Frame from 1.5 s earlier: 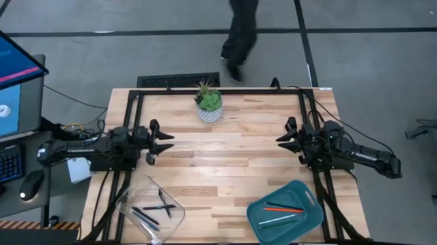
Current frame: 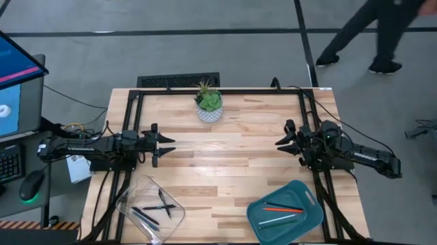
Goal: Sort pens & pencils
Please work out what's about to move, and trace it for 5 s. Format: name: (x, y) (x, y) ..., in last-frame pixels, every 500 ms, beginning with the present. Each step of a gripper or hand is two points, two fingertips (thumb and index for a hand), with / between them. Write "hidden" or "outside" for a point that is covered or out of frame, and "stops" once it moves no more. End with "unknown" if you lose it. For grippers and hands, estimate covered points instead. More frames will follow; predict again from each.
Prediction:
robot's right gripper: (277, 149)/(275, 144) (277, 146)/(275, 141) (274, 143)/(273, 138) (272, 148)/(271, 143) (271, 143)/(271, 138) (271, 143)/(271, 138) (271, 143)/(271, 138) (270, 145)/(270, 140) stops

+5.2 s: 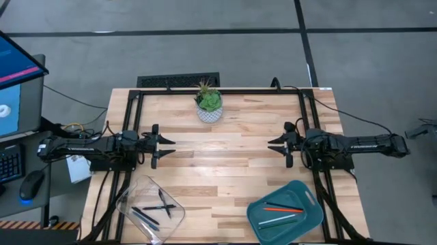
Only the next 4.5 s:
human hand: outside outside outside outside outside outside (1, 233)/(5, 226) (3, 194)/(16, 181) (7, 192)/(21, 178) (11, 189)/(26, 176)

